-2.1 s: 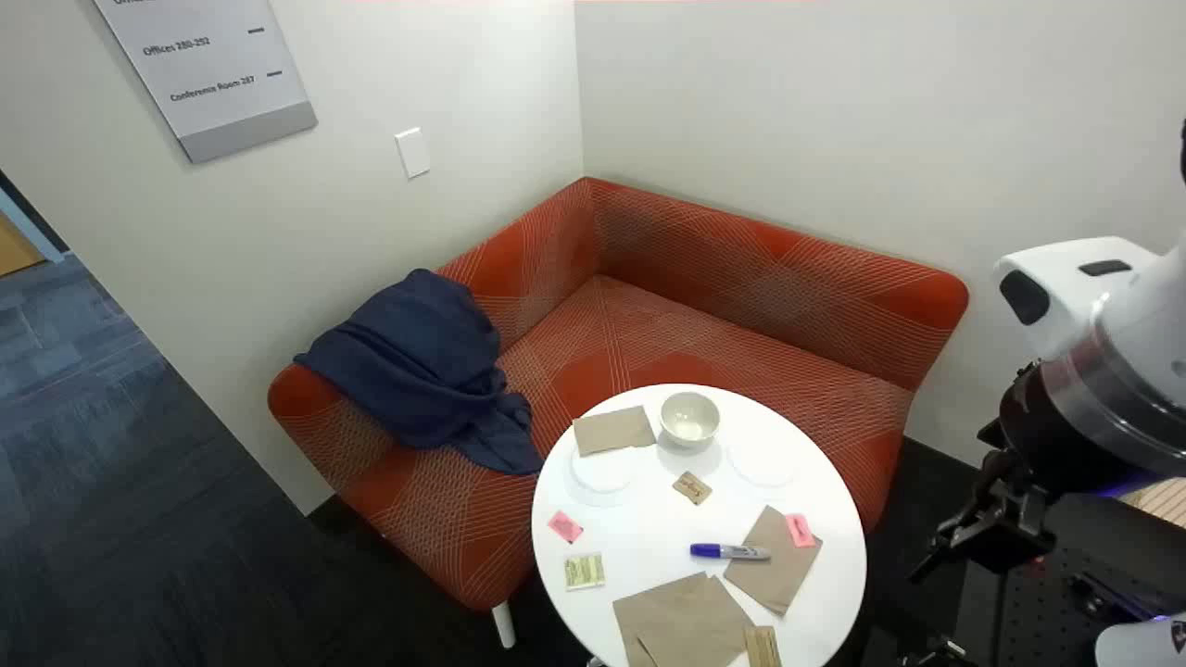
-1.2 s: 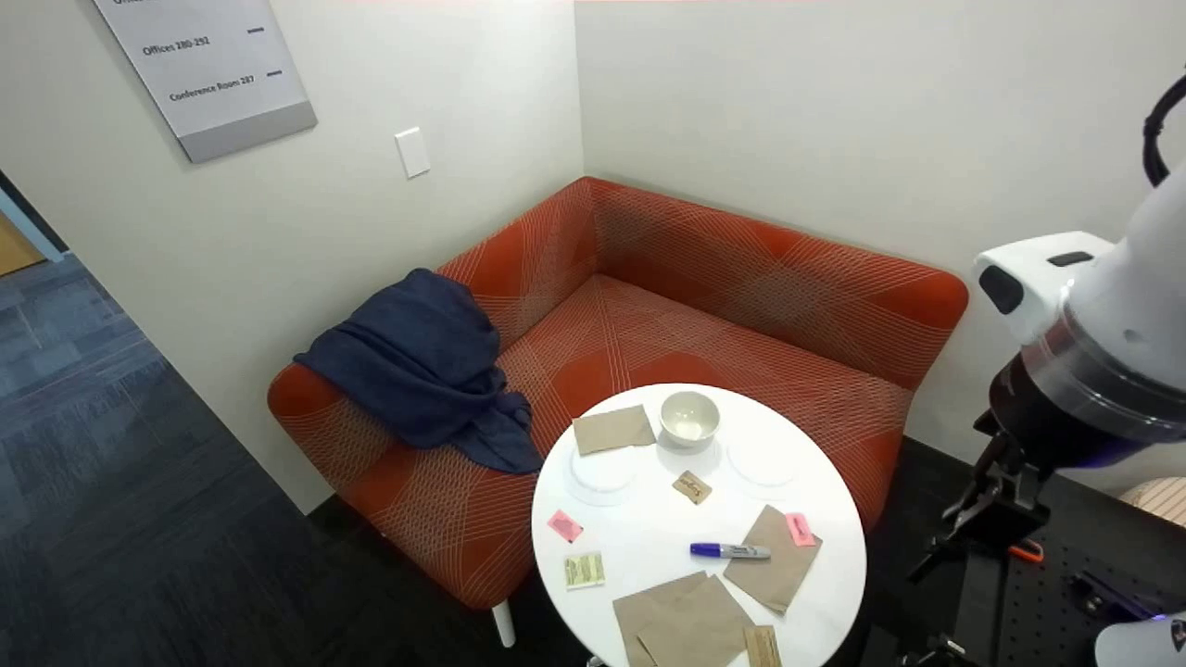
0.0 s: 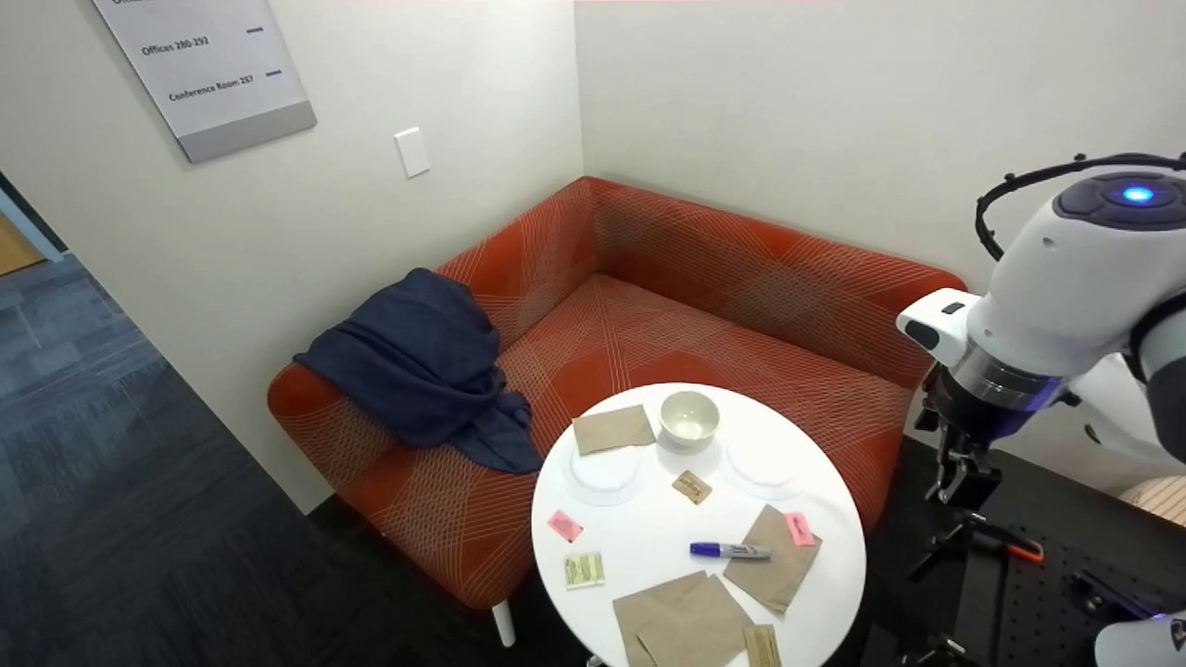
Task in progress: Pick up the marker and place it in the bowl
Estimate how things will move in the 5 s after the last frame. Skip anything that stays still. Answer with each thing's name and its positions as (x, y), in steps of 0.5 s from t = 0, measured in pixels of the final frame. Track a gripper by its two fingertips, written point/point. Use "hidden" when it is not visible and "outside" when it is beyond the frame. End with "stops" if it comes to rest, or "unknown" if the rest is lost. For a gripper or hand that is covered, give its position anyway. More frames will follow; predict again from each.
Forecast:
gripper: (920, 430)/(933, 497) (881, 438)/(896, 500) (861, 472)/(877, 531) (852, 482)/(869, 541) (830, 484)/(845, 541) (798, 496)/(809, 551) (794, 496)/(802, 547) (778, 493)/(785, 543) (762, 501)/(768, 553) (743, 506)/(745, 557) (724, 511)/(726, 561)

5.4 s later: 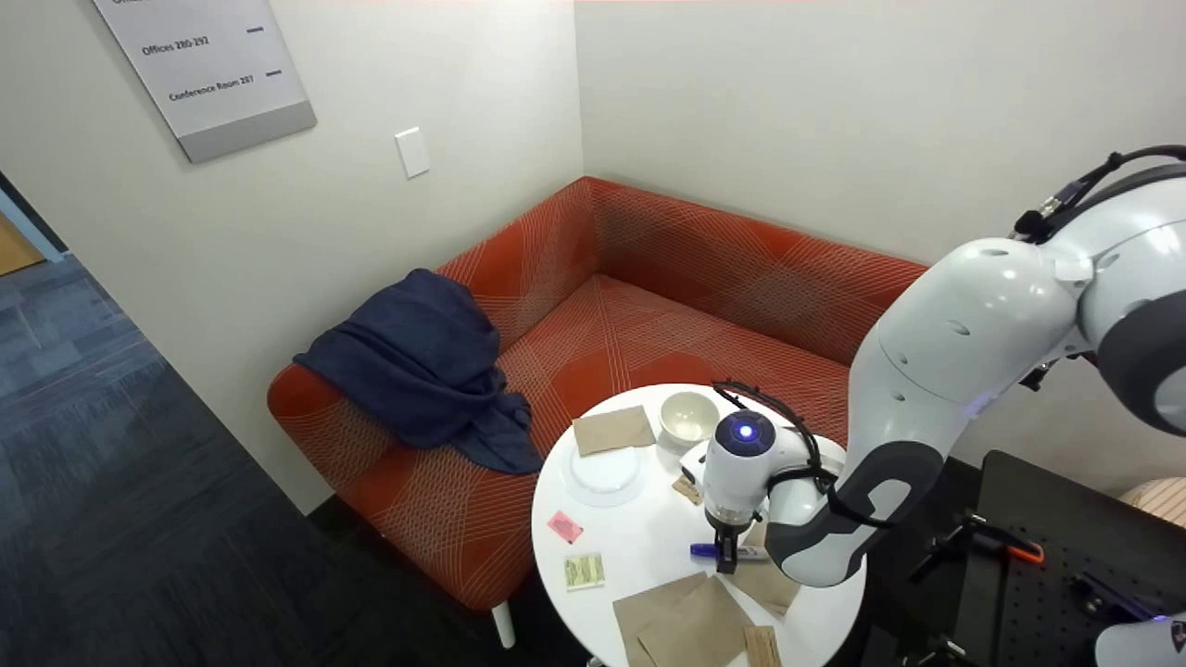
blue-capped marker: (730, 552) (729, 548) (725, 526) (721, 494) (714, 462) (706, 430) (699, 398) (682, 403) stops
gripper: (720, 519)/(721, 561) (722, 536)/(722, 550) (718, 533)/(718, 545) (711, 494)/(709, 506) (713, 444)/(708, 454) (714, 397)/(707, 404) (697, 387)/(689, 393) (683, 389)/(675, 395) (683, 372)/(660, 388) (693, 364)/(661, 388) (734, 373)/(701, 400)

